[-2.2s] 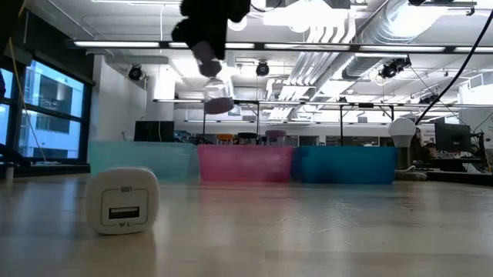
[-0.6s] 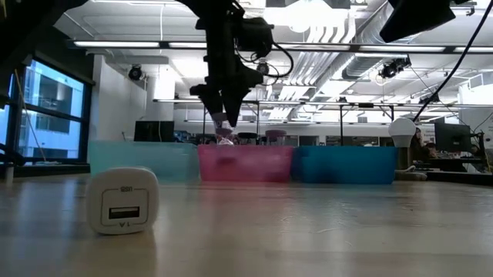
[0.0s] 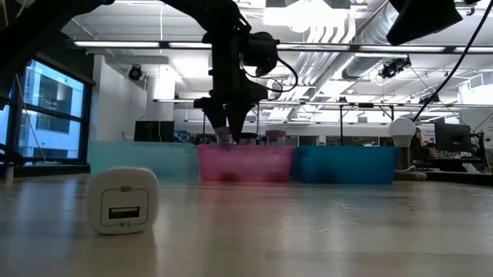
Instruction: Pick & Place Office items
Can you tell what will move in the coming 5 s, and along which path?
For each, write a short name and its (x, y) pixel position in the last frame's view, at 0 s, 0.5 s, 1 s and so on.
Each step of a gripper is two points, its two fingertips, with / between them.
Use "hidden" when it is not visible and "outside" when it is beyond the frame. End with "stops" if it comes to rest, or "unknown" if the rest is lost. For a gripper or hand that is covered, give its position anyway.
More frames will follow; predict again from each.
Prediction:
white USB charger: (122, 201) (122, 201) (122, 201) (122, 201) (122, 201) (122, 201) (122, 201) (142, 160) (165, 110) (189, 59) hidden
robot's left gripper: (218, 137)/(229, 137) (217, 138)/(232, 138) (207, 121)/(222, 114) (172, 86)/(185, 67) (150, 66)/(121, 62) (166, 76)/(105, 86) (172, 134)/(90, 152) (158, 175)/(62, 193) (128, 208)/(79, 215) (159, 140)/(123, 147) outside
robot's right gripper: (463, 2)/(394, 44) outside/(403, 44) outside/(403, 44) outside/(406, 46) outside/(410, 46) outside/(403, 23) outside/(402, 20) outside/(400, 17) outside/(400, 17) outside/(401, 15) outside

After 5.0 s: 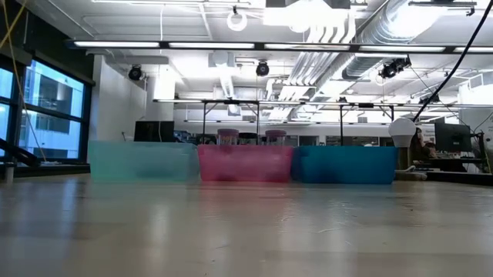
white USB charger: hidden hidden hidden hidden hidden hidden hidden (355, 109) (350, 135) hidden hidden
robot's left gripper: outside outside outside outside outside outside outside/(271, 22) (233, 57)/(228, 79) (212, 58)/(200, 80) (209, 60)/(198, 82) (192, 19)/(183, 33)
robot's right gripper: outside outside outside outside outside outside (343, 38)/(348, 44) (353, 103)/(361, 102) (340, 151)/(347, 149) (335, 160)/(350, 152) (356, 105)/(368, 111)

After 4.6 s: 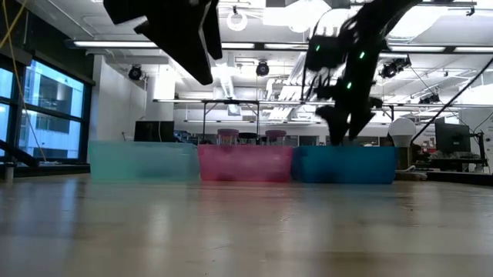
robot's left gripper: (210, 60)/(199, 83) (188, 1)/(180, 10) outside (126, 4)/(124, 2) outside (130, 28)/(130, 28) (123, 51)/(122, 51) (108, 47)/(108, 47) (114, 66)/(114, 66) stops
robot's right gripper: (334, 150)/(350, 142) (362, 83)/(369, 97) (350, 50)/(348, 57) (348, 42)/(348, 42) outside outside (438, 20)/(438, 20) (443, 24)/(443, 24) (444, 32)/(444, 32) stops

